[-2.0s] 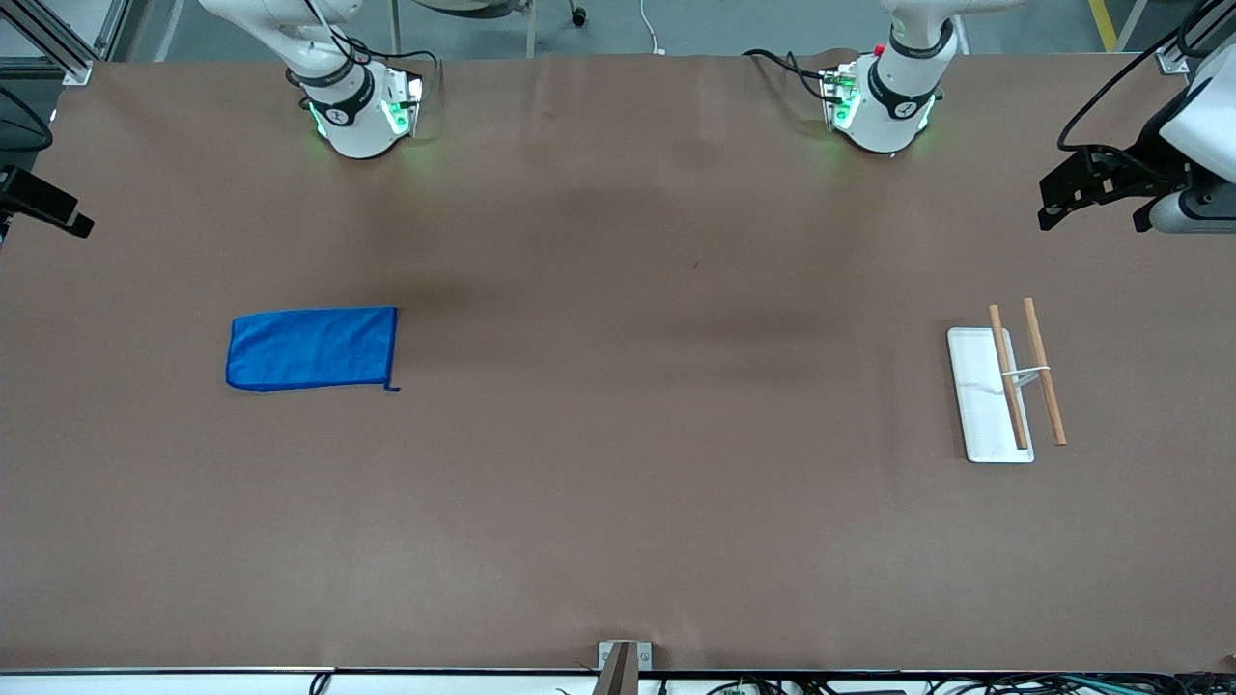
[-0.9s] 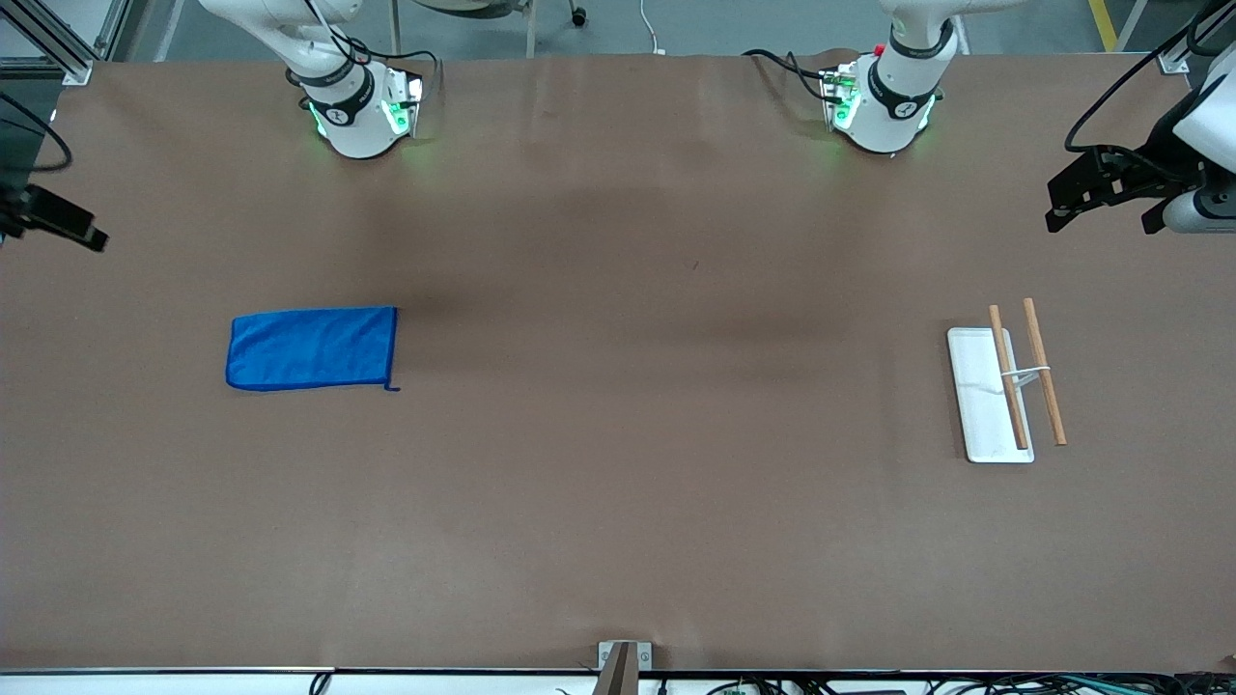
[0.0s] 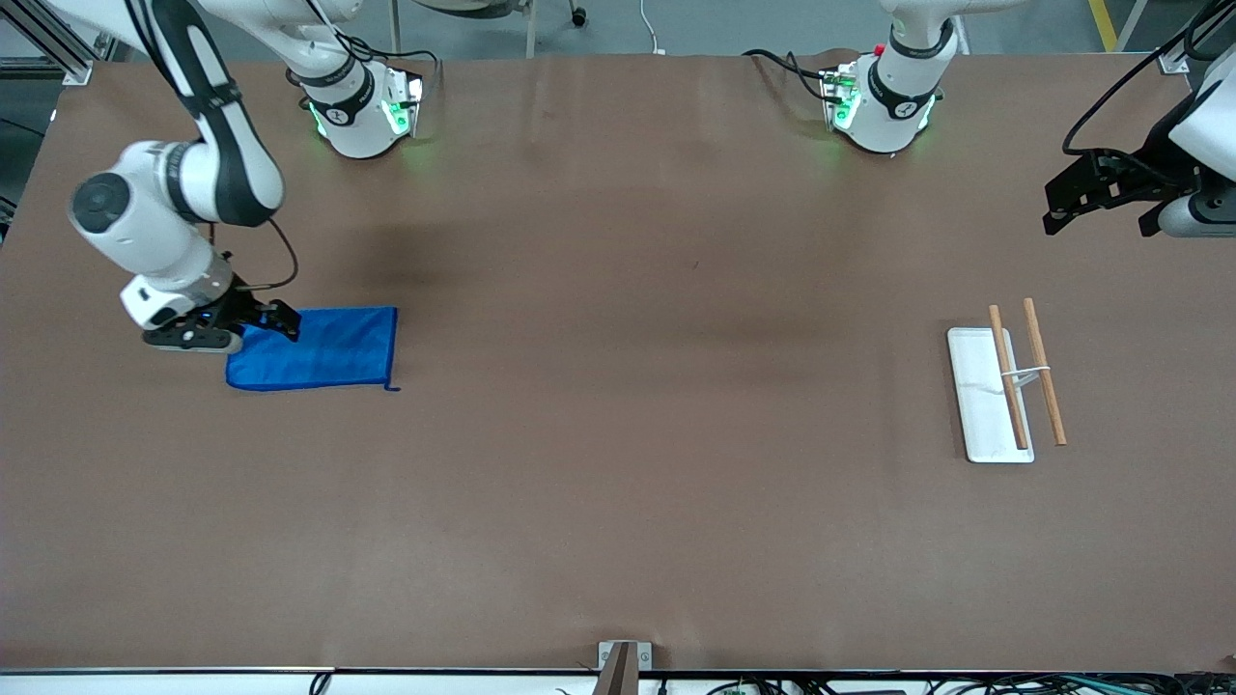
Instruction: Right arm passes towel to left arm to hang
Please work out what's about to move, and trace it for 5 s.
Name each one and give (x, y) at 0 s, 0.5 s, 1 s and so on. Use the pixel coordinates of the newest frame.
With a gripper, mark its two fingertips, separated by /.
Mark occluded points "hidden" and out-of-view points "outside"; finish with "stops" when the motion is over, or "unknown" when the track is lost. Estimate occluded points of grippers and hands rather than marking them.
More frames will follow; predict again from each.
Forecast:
blue towel: (313, 347) (313, 347) (313, 347) (309, 344) (285, 332) (406, 322) (531, 314) (602, 295) (659, 272) (712, 250) (720, 246)
robot's left gripper: (1050, 227)/(1138, 229) (1048, 231)/(1135, 232) (1048, 230)/(1135, 232) (1048, 230)/(1135, 232) (1049, 230)/(1136, 232) (1035, 229)/(1119, 234) (993, 299)/(1031, 317) (916, 334)/(918, 343) (820, 303)/(819, 306) (772, 302)/(766, 298) (746, 292)/(735, 291)
robot's right gripper: (239, 334)/(290, 336) (276, 340)/(322, 341) (291, 340)/(322, 340) (303, 335)/(310, 335) (264, 320)/(272, 320) (385, 309)/(394, 308) (522, 310)/(529, 309) (631, 271)/(635, 269) (679, 251)/(681, 249) (711, 241)/(712, 239) (721, 233)/(722, 231)

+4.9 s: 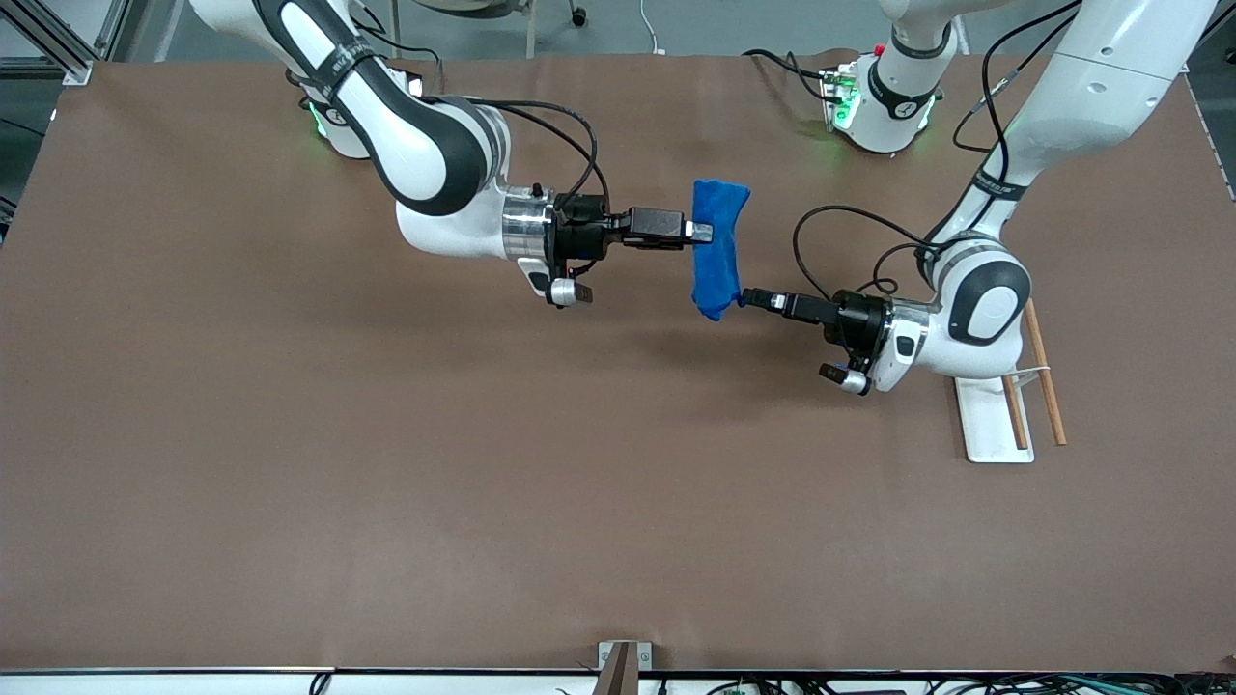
blue towel: (718, 247) (722, 241) (724, 241) (724, 241) (724, 241) (730, 244) (736, 270) (812, 377) (907, 377) (995, 374) (1022, 369)
robot's left gripper: (752, 295)/(743, 295) (738, 283)/(725, 282) (759, 268)/(745, 269) (754, 265)/(739, 266) (739, 259)/(724, 259) (739, 263)/(736, 263) (766, 283)/(765, 282) (822, 333)/(822, 332) (939, 365)/(939, 364) (1049, 338)/(1050, 337) (1135, 319)/(1137, 319)
robot's right gripper: (719, 234)/(719, 233) (725, 229)/(726, 227) (726, 228)/(726, 226) (727, 228)/(727, 226) (727, 228)/(727, 226) (727, 228)/(727, 226) (719, 244)/(720, 239) (629, 314)/(654, 292) (461, 394)/(494, 370) (281, 384)/(338, 367) (123, 342)/(195, 349)

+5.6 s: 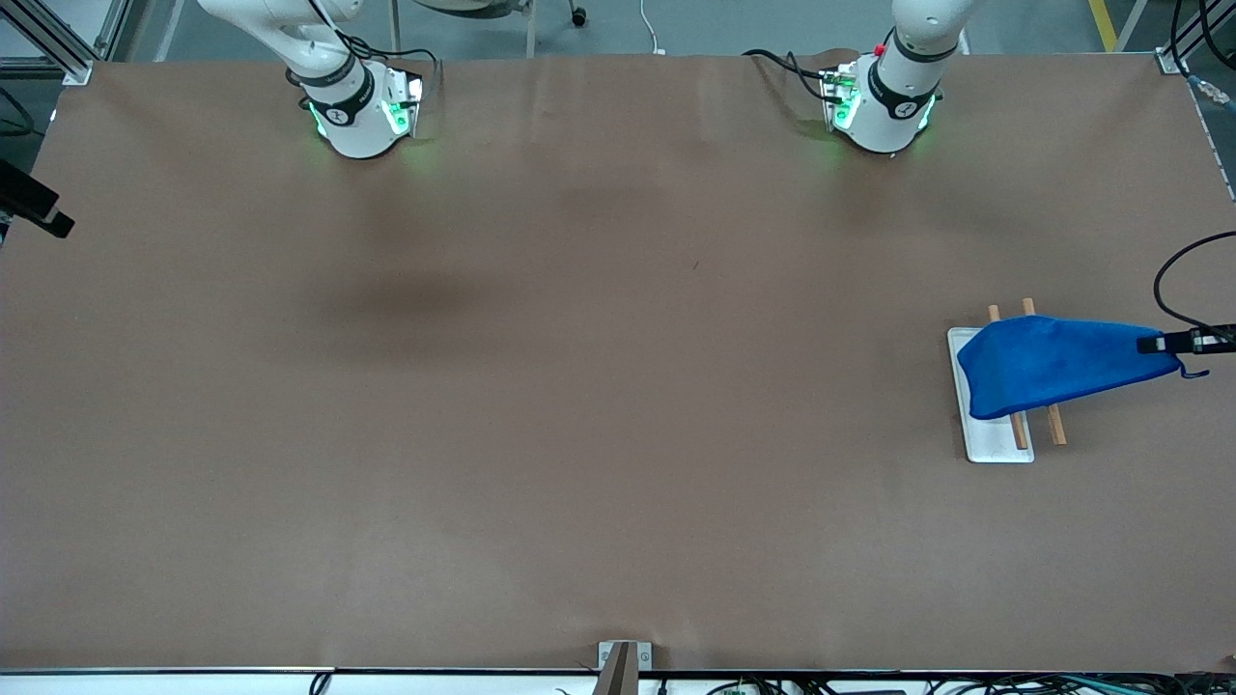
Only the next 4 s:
blue towel: (1053, 363) (1043, 368) (1017, 371) stops
robot's left gripper: (1140, 346)/(1141, 346) (1136, 355)/(1138, 355) (1136, 356)/(1157, 354) (1179, 342)/(1231, 330) (1187, 309)/outside (1162, 274)/outside (1105, 207)/(1200, 196) (1090, 205)/(1177, 197) (1057, 193)/(1143, 188)

